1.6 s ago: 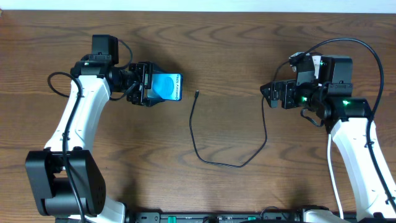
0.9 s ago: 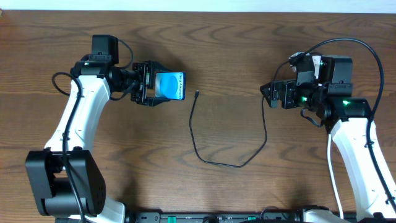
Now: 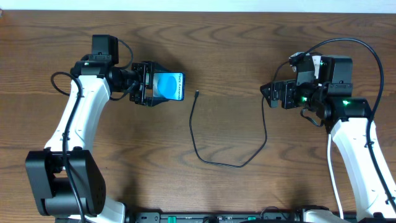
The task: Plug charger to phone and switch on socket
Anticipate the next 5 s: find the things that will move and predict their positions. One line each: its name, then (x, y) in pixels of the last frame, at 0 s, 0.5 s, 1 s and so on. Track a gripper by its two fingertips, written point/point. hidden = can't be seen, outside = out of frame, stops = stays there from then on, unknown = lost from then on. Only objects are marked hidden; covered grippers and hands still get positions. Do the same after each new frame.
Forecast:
blue-screen Galaxy smartphone: (165, 86) (159, 91) (154, 97) (148, 101) (146, 97) (148, 95) (154, 94) (161, 92) (167, 90) stops
robot's left gripper: (166, 97)/(169, 73) (160, 101)/(164, 78) (145, 108)/(151, 87) (138, 109)/(147, 88) (136, 105)/(144, 85) (140, 105)/(145, 83) (147, 102)/(153, 81) (155, 99)/(161, 78) (161, 100)/(166, 78) (165, 100)/(169, 78) (166, 100)/(171, 78)
robot's right gripper: (262, 88)/(289, 84) (262, 88)/(289, 84) (262, 88)/(289, 84) (262, 88)/(289, 84) (262, 88)/(289, 84) (261, 86)/(287, 87) (236, 77)/(256, 76) (206, 72)/(223, 69) (187, 82)/(204, 79) (175, 91)/(189, 90) (171, 92)/(182, 92)

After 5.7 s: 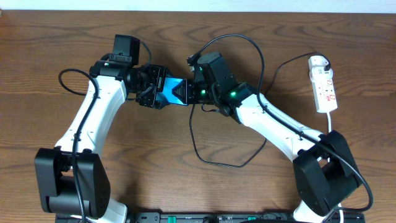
blue-screen Galaxy smartphone: (170, 90) (171, 89) (194, 68) (197, 47) (192, 46) (188, 48) (186, 46) (183, 44) (180, 45) (174, 51) (166, 56)
robot's left gripper: (167, 100)/(172, 78) (168, 99)/(172, 77) (170, 88)/(174, 66) (173, 68)/(181, 47) (172, 56)/(178, 36) (178, 44)/(180, 30) (178, 41)/(179, 33) (177, 38)/(177, 37) (176, 37)/(176, 36) (167, 43)/(167, 42) (157, 51)/(157, 50)
robot's right gripper: (174, 92)/(177, 92) (176, 89)/(176, 89) (199, 69)/(199, 69) (203, 49)/(203, 49) (199, 47)/(199, 47) (192, 48)/(192, 48) (188, 47)/(188, 47) (186, 46)/(186, 46) (181, 44)/(181, 56) (193, 46)/(197, 63) (223, 55)/(238, 75)

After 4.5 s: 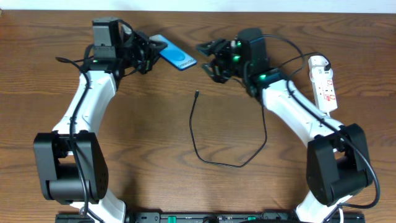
blue-screen Galaxy smartphone: (173, 53) (166, 56) (159, 59) (147, 59) (135, 58) (134, 58) (134, 58) (134, 58) (142, 51) (147, 48) (148, 48)
robot's left gripper: (165, 44)/(166, 43) (158, 51)/(158, 50) (158, 50)/(158, 49) (131, 47)/(131, 46) (132, 48)/(132, 47) (132, 48)/(132, 47) (132, 47)/(132, 47) (132, 47)/(132, 47) (138, 42)/(138, 42) (145, 36)/(145, 36) (147, 38)/(147, 38)
robot's right gripper: (195, 46)/(199, 63) (224, 56)/(240, 75) (216, 68)/(234, 78) (198, 85)/(213, 90) (190, 99)/(202, 103) (190, 101)/(198, 104) (189, 101)/(194, 103) (195, 96)/(195, 96) (200, 81)/(200, 81) (186, 100)/(186, 100) (173, 108)/(173, 108)

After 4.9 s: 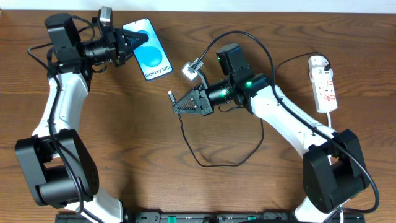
blue-screen Galaxy smartphone: (147, 50) (149, 44) (151, 38) (151, 35) (149, 35) (151, 36) stops
black charger cable: (262, 126) (259, 123) (256, 120) (254, 117) (252, 115) stops
robot's left gripper: (147, 37)/(147, 37) (153, 39)/(153, 39) (154, 31)/(155, 31) (149, 21)/(149, 21) (149, 22)/(149, 21) (149, 23)/(149, 23) stops
robot's right gripper: (174, 109)/(174, 109) (171, 104)/(171, 104) (170, 98)/(170, 98) (169, 92)/(169, 92) (168, 91)/(168, 91) stops

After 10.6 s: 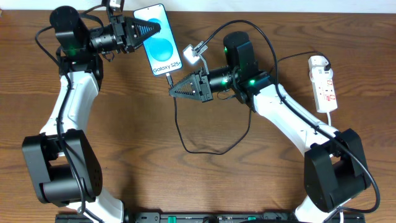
blue-screen Galaxy smartphone: (158, 40) (158, 40) (158, 39) (158, 39) (157, 39) (157, 38) (157, 38) (159, 41) (159, 42) (156, 46) (160, 54)
robot's left gripper: (159, 27)/(159, 26) (159, 26)/(159, 26) (159, 26)/(159, 26) (159, 26)/(159, 26) (158, 26)/(158, 25) (158, 25)/(158, 25) (158, 26)/(158, 26) (159, 27)/(159, 26) (160, 29)/(160, 29) (157, 33)/(157, 33) (165, 44)/(165, 43)
robot's right gripper: (170, 92)/(170, 92) (171, 91)/(171, 91) (174, 88)/(174, 88) (172, 89)/(172, 89) (170, 88)/(170, 88) (170, 86)/(170, 86) (170, 86)/(170, 86) (170, 87)/(170, 87) (172, 92)/(174, 89) (190, 82)/(193, 80) (202, 85)/(211, 84)

